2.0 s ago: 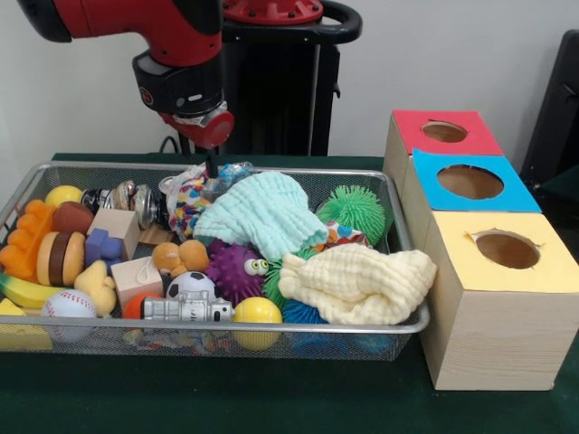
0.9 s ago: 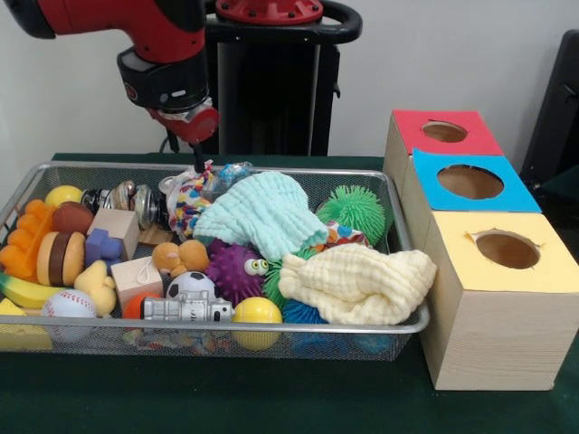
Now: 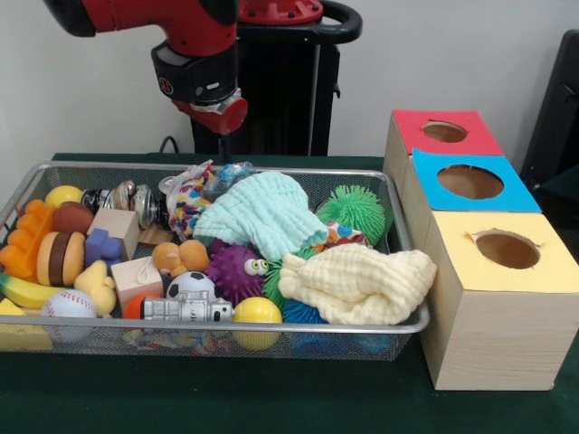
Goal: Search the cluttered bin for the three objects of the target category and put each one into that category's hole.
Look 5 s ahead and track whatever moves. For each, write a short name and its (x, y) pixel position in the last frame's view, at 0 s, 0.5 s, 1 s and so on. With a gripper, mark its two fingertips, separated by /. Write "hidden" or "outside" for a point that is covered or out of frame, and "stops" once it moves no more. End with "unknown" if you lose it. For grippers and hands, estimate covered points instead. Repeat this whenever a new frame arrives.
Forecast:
gripper: (209, 144)/(229, 156) (220, 151)/(241, 161) (228, 153)/(249, 162) (233, 150)/(254, 158) (240, 149)/(262, 156) (239, 151)/(261, 158) (231, 151)/(254, 159) (227, 153)/(250, 160) (228, 154)/(251, 161) (239, 154)/(262, 161) (247, 155)/(271, 161)

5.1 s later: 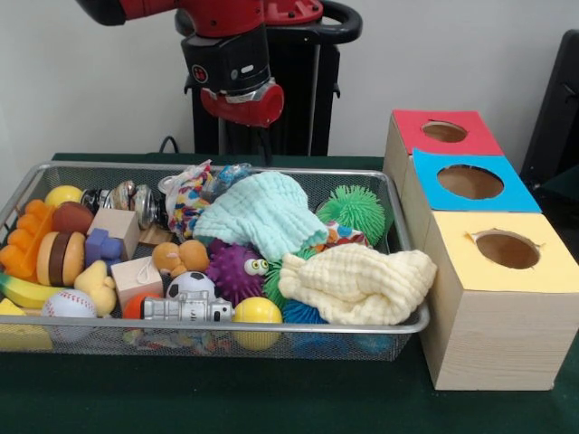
crushed clear plastic bottle: (225, 184) (228, 184) (225, 184) (223, 184) (224, 184) (224, 184) (224, 184) (218, 187) (217, 188) (214, 184) (203, 173)
crumpled polka-dot wrapper: (189, 202) (190, 202) (190, 202) (189, 202) (189, 202) (189, 202) (189, 202) (182, 203) (181, 203) stops
gripper: (247, 155)/(271, 161) (242, 158)/(267, 164) (232, 159)/(257, 165) (227, 159)/(251, 166) (228, 162)/(252, 168) (231, 164)/(255, 170) (231, 164)/(255, 171) (243, 169)/(243, 169) (244, 169)/(244, 169) (239, 166)/(239, 166) (221, 151)/(221, 151)

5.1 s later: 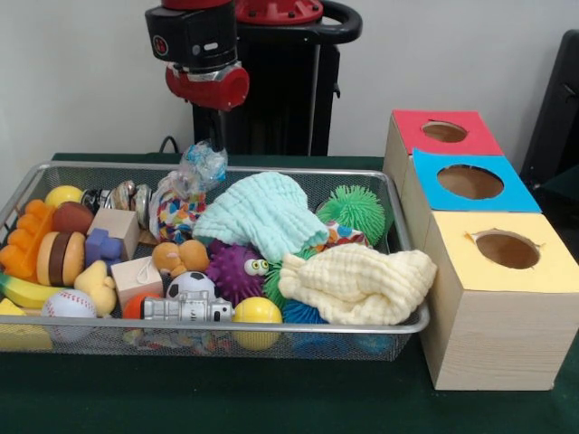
crushed clear plastic bottle: (200, 170) (222, 141) (256, 100) (288, 86) (322, 79) (364, 70) (426, 73) (455, 78) (461, 85) (457, 95) (467, 107)
gripper: (220, 148)/(220, 148) (241, 117)/(241, 117) (273, 72)/(273, 72) (309, 57)/(309, 57) (342, 52)/(342, 52) (378, 37)/(378, 37) (442, 41)/(442, 41) (484, 45)/(484, 45) (478, 51)/(478, 51) (473, 60)/(473, 60) (486, 73)/(486, 73)

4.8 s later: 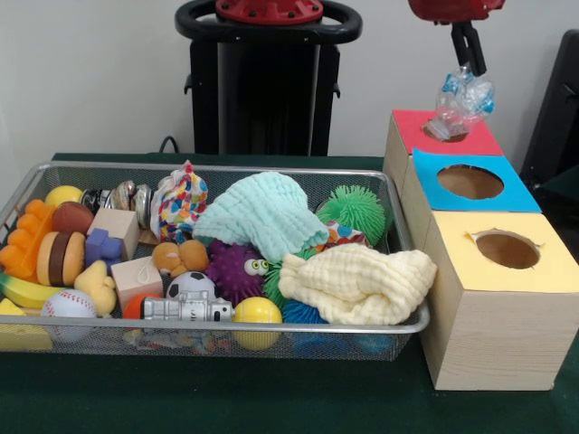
crushed clear plastic bottle: (462, 102) (471, 114) (465, 123) (454, 129) (455, 130) (456, 130) (460, 126) (466, 121) (474, 130) (479, 141) (476, 149)
gripper: (479, 67)/(479, 67) (490, 79)/(490, 79) (482, 91)/(482, 91) (472, 99)/(472, 99) (473, 101)/(473, 101) (474, 100)/(474, 100) (478, 96)/(478, 96) (485, 90)/(485, 90) (493, 98)/(493, 98) (498, 109)/(498, 109) (493, 118)/(493, 118)

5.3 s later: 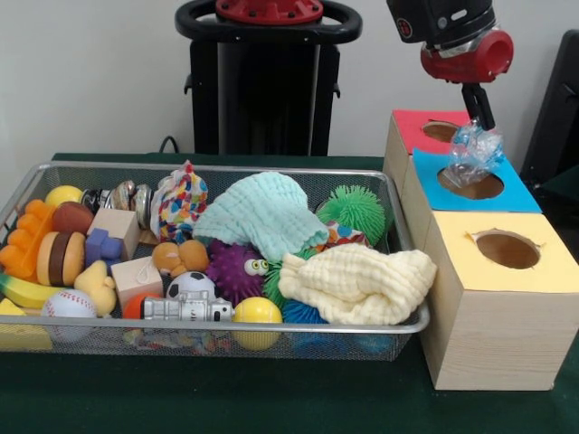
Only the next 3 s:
crushed clear plastic bottle: (473, 154) (470, 165) (464, 177) (463, 183) hidden hidden hidden
gripper: (490, 123)/(490, 123) (484, 138)/(484, 138) (475, 150)/(475, 150) (464, 155)/(483, 158) (456, 156)/(479, 161) (433, 144)/(456, 147) (413, 128)/(436, 129)

